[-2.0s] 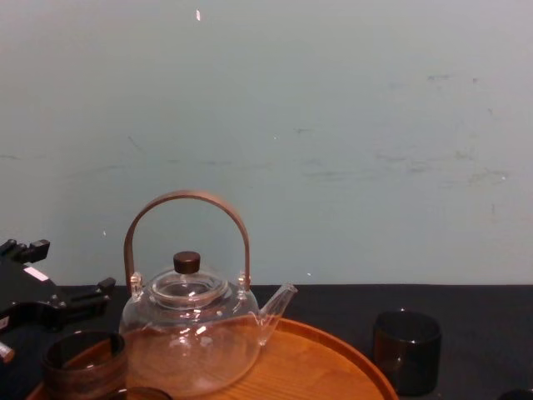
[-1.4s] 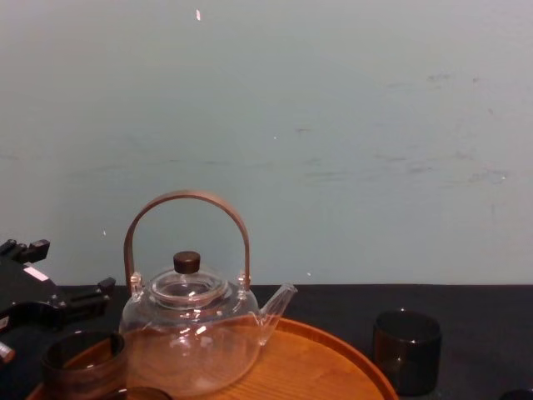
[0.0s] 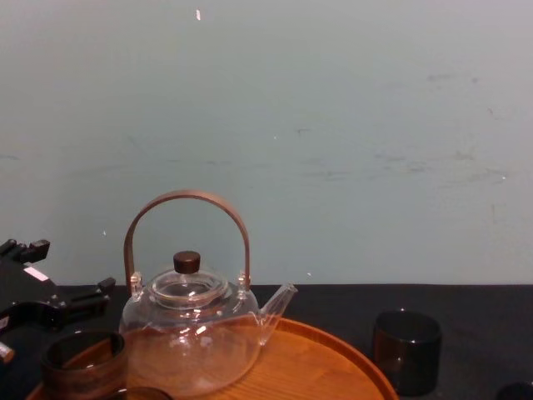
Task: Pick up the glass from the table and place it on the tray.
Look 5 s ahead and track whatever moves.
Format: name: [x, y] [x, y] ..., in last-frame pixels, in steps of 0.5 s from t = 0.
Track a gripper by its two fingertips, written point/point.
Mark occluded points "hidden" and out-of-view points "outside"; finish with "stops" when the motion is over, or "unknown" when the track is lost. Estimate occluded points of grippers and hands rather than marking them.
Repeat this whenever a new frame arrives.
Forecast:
dark tinted glass: [516, 398] [496, 373] [406, 337] [325, 353] [295, 386] [283, 398] stops
right gripper: outside [481, 383]/[511, 333] [381, 344]/[415, 295] [301, 358]/[334, 310] [272, 388]/[301, 357] [259, 398]/[287, 388] [259, 398]/[287, 397] [260, 398]/[288, 398] [257, 398]/[291, 398] [295, 398]/[328, 395] [334, 398]/[366, 390]

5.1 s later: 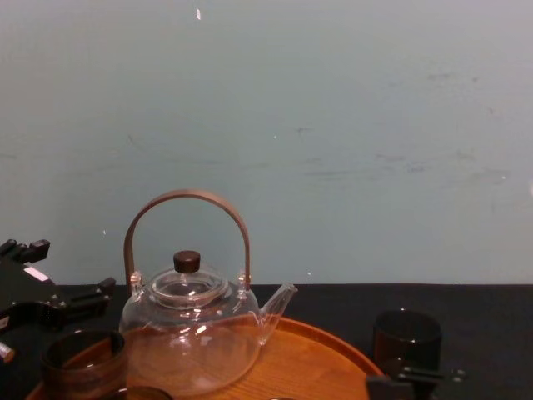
dark tinted glass: [406, 352] [406, 352] [406, 352] [406, 352] [406, 352] [406, 352] [406, 352] [406, 352] [406, 352] [405, 352] [410, 337]
right gripper: [341, 398]/[373, 389] [418, 389]/[452, 359] [468, 362]/[505, 325] [467, 349]/[512, 320] [441, 351]/[487, 323] [420, 349]/[467, 320] [399, 346]/[447, 316] [386, 345]/[434, 314] [381, 345]/[428, 314] [381, 345]/[425, 314] [386, 329]/[430, 300]

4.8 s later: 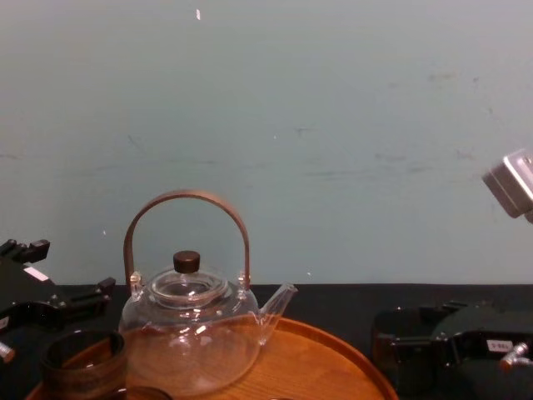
dark tinted glass: [405, 352] [418, 315] [387, 293] [356, 272] [337, 288] [326, 328] [320, 358] [321, 371] [319, 377] stops
right gripper: [381, 344]/[425, 314] [395, 306]/[439, 279] [367, 286]/[408, 254] [339, 266]/[378, 228] [320, 283]/[358, 243] [307, 325]/[344, 283] [300, 356]/[338, 312] [301, 367]/[339, 324] [301, 372]/[341, 324] [301, 373]/[341, 324] [338, 370]/[377, 323]

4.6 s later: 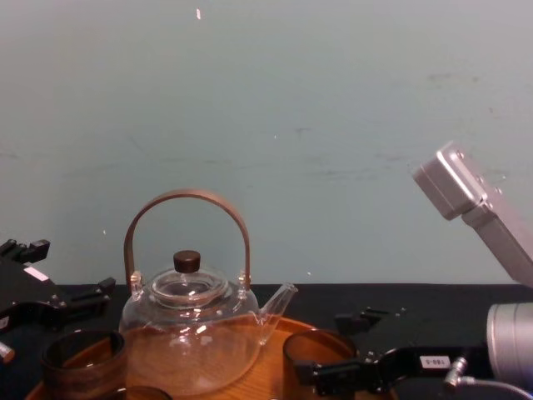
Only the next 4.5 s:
right gripper: [301, 373]/[341, 324] [347, 370]/[387, 323] [393, 367]/[432, 322] [451, 309]/[496, 273] [475, 283]/[527, 255] [477, 307]/[531, 282] [473, 318]/[531, 294] stops

